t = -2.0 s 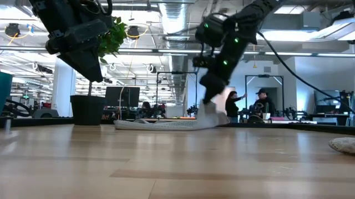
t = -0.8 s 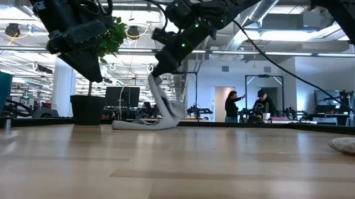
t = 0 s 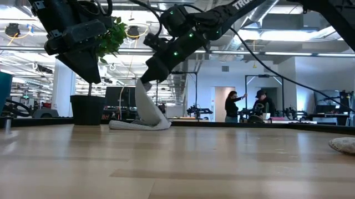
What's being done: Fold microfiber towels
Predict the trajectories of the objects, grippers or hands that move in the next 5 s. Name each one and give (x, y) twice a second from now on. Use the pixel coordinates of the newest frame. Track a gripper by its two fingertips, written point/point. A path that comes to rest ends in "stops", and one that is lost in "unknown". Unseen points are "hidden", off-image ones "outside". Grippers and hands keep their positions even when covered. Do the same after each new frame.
gray waffle towel: (145, 113) (144, 114) (143, 115) (139, 122) (139, 122) (139, 122) (139, 122) (138, 123) (137, 123) (135, 123) (133, 123)
robot's left gripper: (94, 83)/(99, 83) (93, 83)/(99, 84) (92, 84)/(97, 84) (91, 85)/(96, 85) (99, 86)/(105, 88) (140, 99)/(144, 99) (143, 115)/(146, 118) (142, 121)/(145, 125) (136, 110)/(139, 115) (110, 112)/(115, 117) (117, 98)/(122, 102)
robot's right gripper: (139, 82)/(140, 81) (134, 84)/(138, 80) (136, 87)/(140, 84) (151, 99)/(154, 95) (179, 93)/(184, 91) (201, 47)/(205, 48) (207, 30)/(211, 32) (210, 39)/(214, 40) stops

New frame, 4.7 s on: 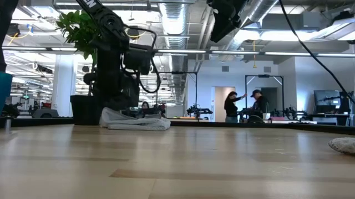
gray waffle towel: (134, 123) (133, 123) (132, 122) (131, 122) (130, 122) (131, 123) (131, 124) (130, 123) (116, 119) (78, 106) (25, 83)
robot's left gripper: (104, 112)/(109, 117) (134, 103)/(138, 105) (133, 116)/(134, 120) (127, 112)/(131, 118) (103, 114)/(108, 119) (122, 111)/(120, 115) (135, 115)/(132, 119) (134, 125)/(132, 129) (123, 124)/(123, 125) (82, 94)/(82, 94) outside

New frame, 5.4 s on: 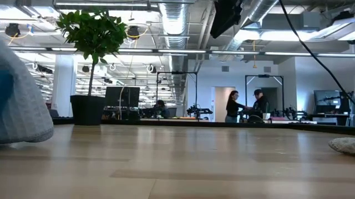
gray waffle towel: (3, 97) (1, 72) (0, 62) stops
robot's right gripper: (211, 34)/(213, 38) (214, 9)/(210, 21) outside/(213, 4) outside/(217, 8) (274, 6)/(268, 25) outside/(351, 73) outside outside outside outside outside

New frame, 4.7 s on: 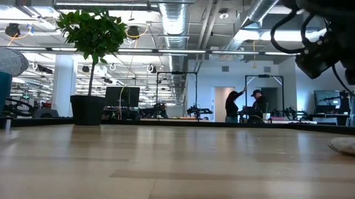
off-white waffle towel: (351, 146) (350, 146) (350, 146) (345, 143) (298, 127) (220, 95) (223, 107) (232, 117) (237, 124) stops
robot's left gripper: outside outside outside outside outside outside outside (86, 12)/outside (128, 42)/(128, 37) (180, 81)/(180, 81) (187, 104)/(190, 107)
robot's right gripper: outside outside outside outside (282, 103)/(282, 103) (211, 34)/(211, 34) (230, 63)/(230, 63) (259, 79)/(259, 79) (269, 80)/(266, 81) (285, 83)/(282, 82) (287, 83)/(283, 82)

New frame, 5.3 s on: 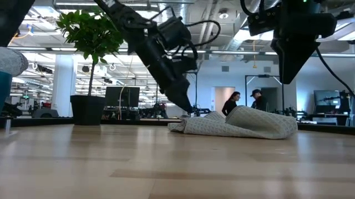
off-white waffle towel: (237, 124) (237, 124) (237, 124) (237, 124) (237, 124) (230, 123) (224, 122) (224, 122) stops
robot's left gripper: (189, 110)/(191, 112) (186, 118)/(187, 120) (183, 121)/(183, 121) (182, 121)/(183, 124) (181, 123)/(181, 123) (172, 96)/(172, 96) (161, 95)/(161, 95) (160, 96)/(160, 96) (160, 96)/(160, 96) stops
robot's right gripper: (286, 84)/(282, 82) (286, 84)/(282, 82) (285, 83)/(282, 82) (285, 83)/(282, 82) (283, 83)/(280, 82) (258, 89)/(253, 90) (255, 113)/(257, 115) (257, 115)/(261, 118) (267, 133)/(270, 134) (272, 129)/(273, 133) (275, 130)/(274, 133)

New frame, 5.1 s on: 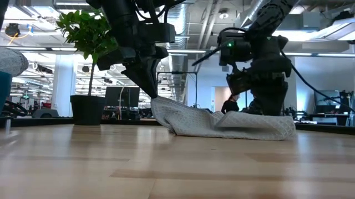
off-white waffle towel: (221, 123) (219, 122) (214, 118) (197, 102) (182, 82) (177, 75) (185, 85) (186, 93) (188, 108) (187, 113) (187, 115)
robot's left gripper: (157, 97)/(157, 97) (154, 98)/(154, 98) (156, 81)/(156, 81) (150, 47)/(150, 47) (146, 21)/(146, 21) (145, 0)/(145, 0) (125, 23)/(125, 23) (99, 43)/(99, 43) (104, 63)/(104, 63) (118, 88)/(118, 88) (122, 101)/(122, 101)
robot's right gripper: (271, 128)/(271, 131) (255, 129)/(255, 129) (250, 118)/(250, 118) (227, 60)/(227, 60) (229, 38)/(229, 38) (232, 21)/(232, 21) (247, 42)/(247, 42) (276, 60)/(276, 60) (278, 89)/(278, 89) (252, 97)/(252, 97) (240, 94)/(240, 94)

